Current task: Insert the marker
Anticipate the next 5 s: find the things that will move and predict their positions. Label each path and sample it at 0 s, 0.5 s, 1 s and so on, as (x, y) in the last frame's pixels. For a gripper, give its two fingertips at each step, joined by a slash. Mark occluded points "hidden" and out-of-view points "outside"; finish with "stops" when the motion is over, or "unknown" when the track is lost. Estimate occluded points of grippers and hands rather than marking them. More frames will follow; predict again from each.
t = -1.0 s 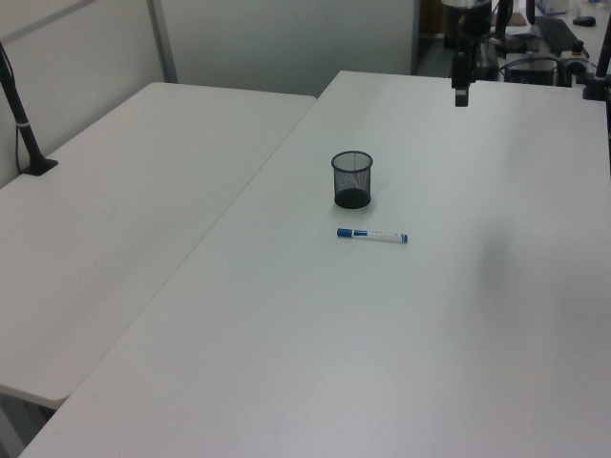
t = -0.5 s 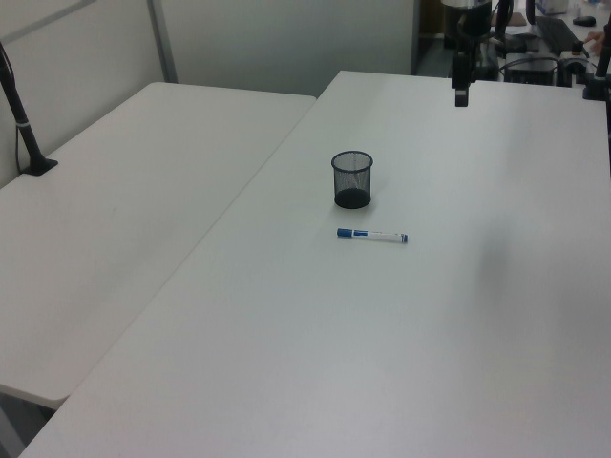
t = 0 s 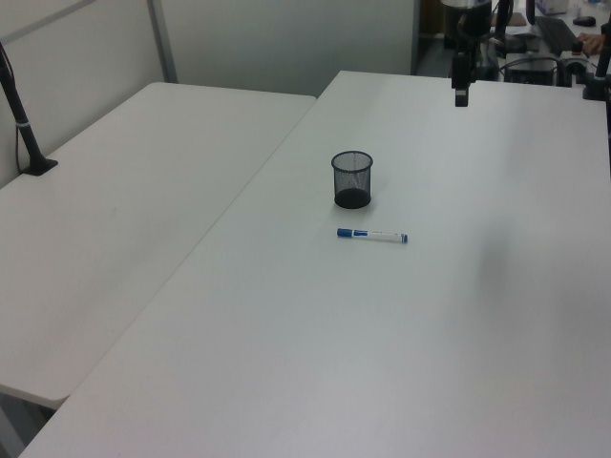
blue and white marker: (372, 236) (372, 236) (372, 236) (372, 236) (372, 236) (372, 236) (366, 229) (353, 179) (345, 140) (336, 125) (335, 142)
gripper: (470, 83)/(462, 105) (451, 91)/(443, 113) (413, 128)/(404, 148) (373, 186)/(360, 207) (361, 214)/(348, 237) (353, 229)/(348, 238) (348, 227)/(346, 232) (328, 171)/(325, 176) (331, 128)/(326, 132) (322, 110)/(318, 113) (321, 127)/(317, 130)

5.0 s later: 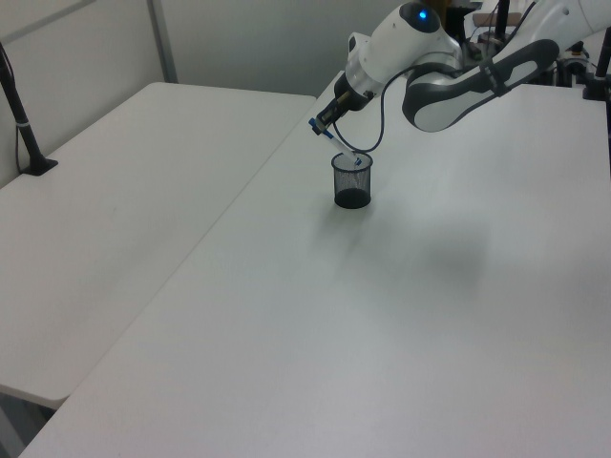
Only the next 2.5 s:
blue and white marker: (335, 142) (348, 171) stops
gripper: (321, 127)/(317, 131) (328, 127)/(312, 139) (326, 125)/(304, 142) (361, 118)/(339, 141) (415, 94)/(402, 117) (454, 74)/(442, 94)

